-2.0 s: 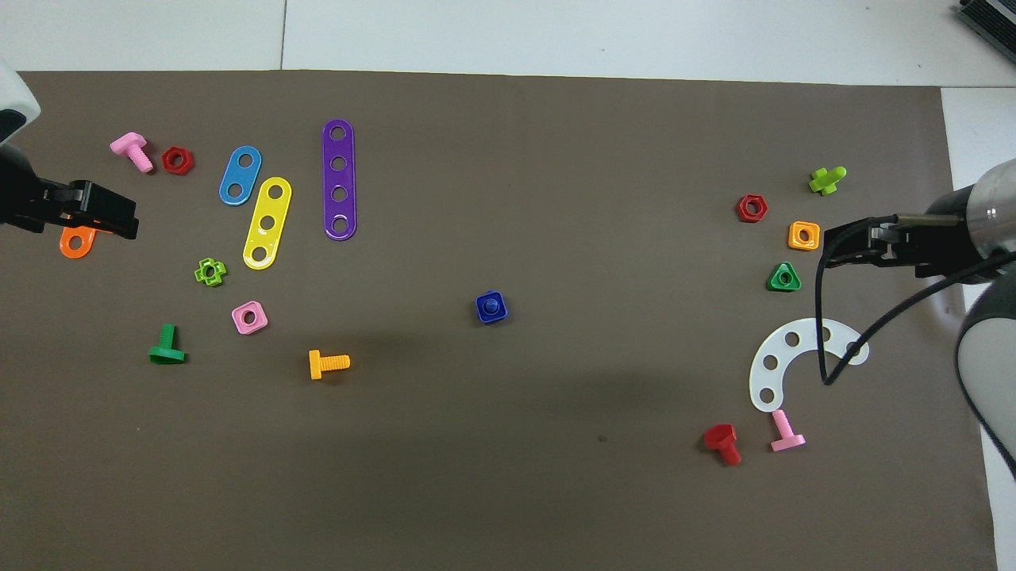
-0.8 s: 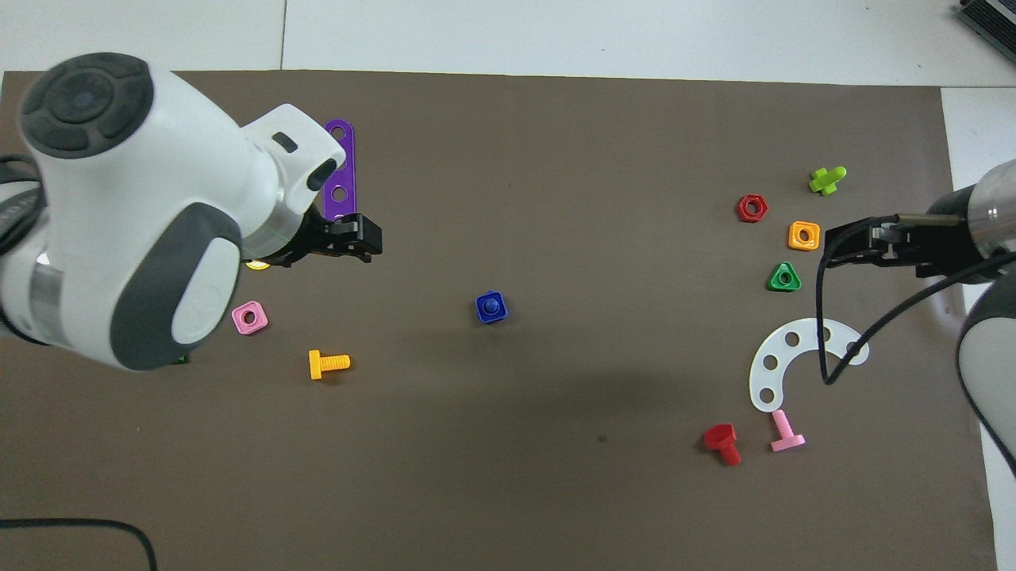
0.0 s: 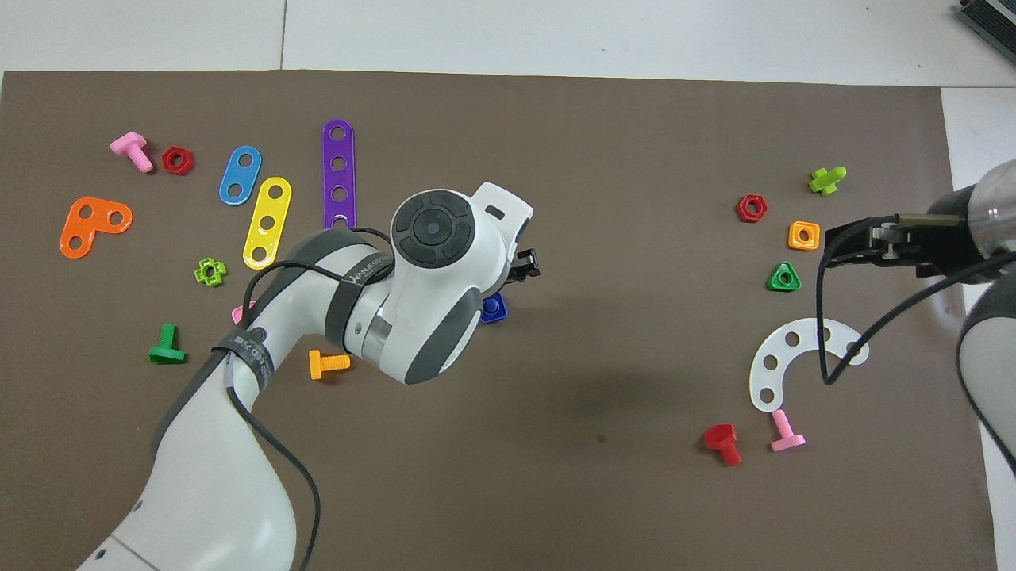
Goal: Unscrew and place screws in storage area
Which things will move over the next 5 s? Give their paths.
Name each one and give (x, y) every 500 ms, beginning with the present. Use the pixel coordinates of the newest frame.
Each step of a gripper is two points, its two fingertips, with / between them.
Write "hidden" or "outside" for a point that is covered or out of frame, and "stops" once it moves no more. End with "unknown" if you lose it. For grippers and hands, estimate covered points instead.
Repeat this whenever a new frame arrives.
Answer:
blue square nut: (492, 308) (492, 308) hidden hidden hidden (437, 254) (333, 227) (318, 244) (325, 268) stops
robot's left gripper: (513, 270)/(461, 283) (506, 293)/(462, 301) (504, 301)/(468, 307) (498, 300)/(472, 304) (496, 291)/(468, 296) (439, 244)/(409, 250) (328, 227)/(299, 225) (328, 267)/(301, 263) (324, 259)/(267, 249) (246, 242)/(181, 232) (146, 253)/(69, 243)
robot's right gripper: (916, 265)/(830, 256) (916, 265)/(830, 256) (916, 265)/(830, 256) (916, 265)/(830, 257) (916, 265)/(830, 257) (889, 260)/(805, 255) (727, 279)/(659, 274) (591, 295)/(532, 289) (541, 298)/(486, 296) (516, 295)/(471, 295) (511, 300)/(476, 300)

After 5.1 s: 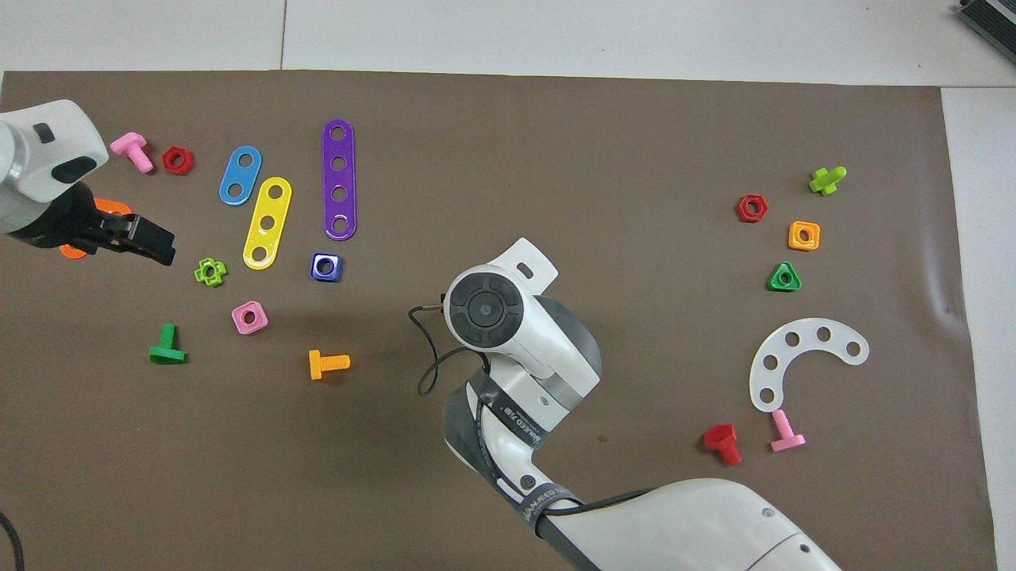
blue triangular-head screw: hidden hidden hidden hidden (646, 262) (686, 263) (713, 269) (722, 271) stops
robot's left gripper: (132, 256)/(51, 245) (105, 258)/(17, 246) (92, 253)/(2, 243) (76, 240)/outside (40, 237)/outside (53, 253)/outside stops
robot's right gripper: (510, 299)/(476, 300) (498, 299)/(476, 300) (493, 300)/(481, 300) (573, 272)/(561, 270) (658, 262)/(647, 259) (711, 264)/(700, 261) (732, 271)/(718, 267) (784, 262)/(725, 246) (877, 232)/(802, 220) (931, 252)/(843, 241) (939, 254)/(849, 252)

